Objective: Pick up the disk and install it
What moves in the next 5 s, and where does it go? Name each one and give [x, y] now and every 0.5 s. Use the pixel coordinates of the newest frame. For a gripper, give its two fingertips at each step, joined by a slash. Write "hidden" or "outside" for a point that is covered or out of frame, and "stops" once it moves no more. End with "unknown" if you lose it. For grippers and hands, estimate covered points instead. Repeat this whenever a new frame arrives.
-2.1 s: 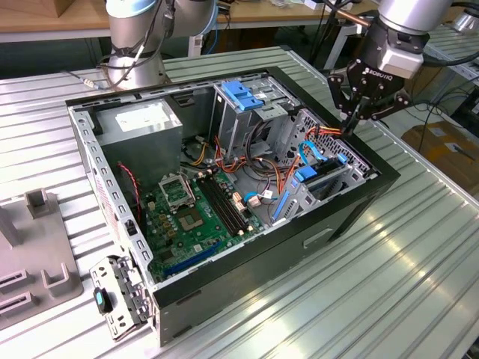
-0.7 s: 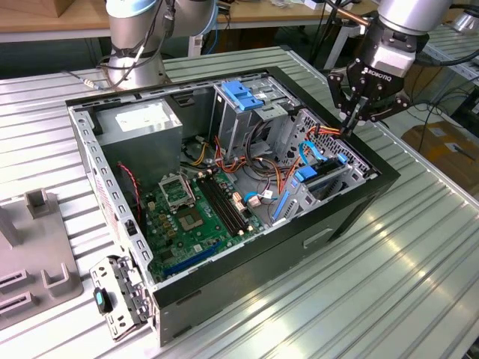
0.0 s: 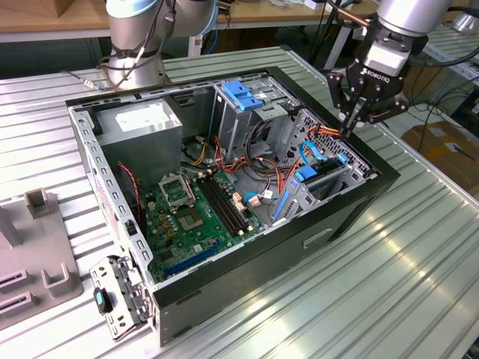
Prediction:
black SATA power cable connector: [343, 135] [343, 136] [342, 136] [341, 137] [339, 138] [338, 138] [336, 139] [335, 141] [334, 142] [333, 144] [330, 147]
gripper: [344, 130]/[347, 132] [344, 130]/[347, 132] [344, 130]/[347, 132] [343, 131]/[347, 133] [343, 131]/[346, 133] [341, 133]/[344, 135] [338, 134]/[341, 136] [337, 136]/[340, 138] [336, 137]/[339, 139] [337, 139]/[339, 141] [333, 142]/[336, 145]

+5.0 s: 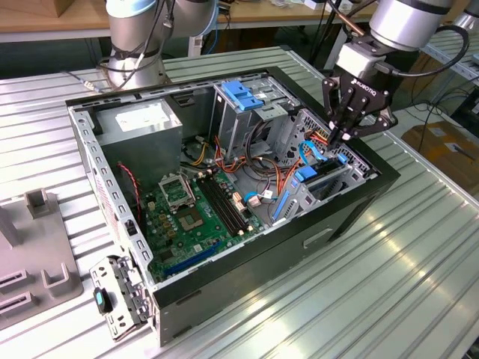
black SATA power cable connector: [330, 147] [330, 152] [330, 154] stops
gripper: [333, 142]/[336, 145] [333, 146]/[336, 148] [335, 148]/[338, 150] [333, 149]/[336, 152] stops

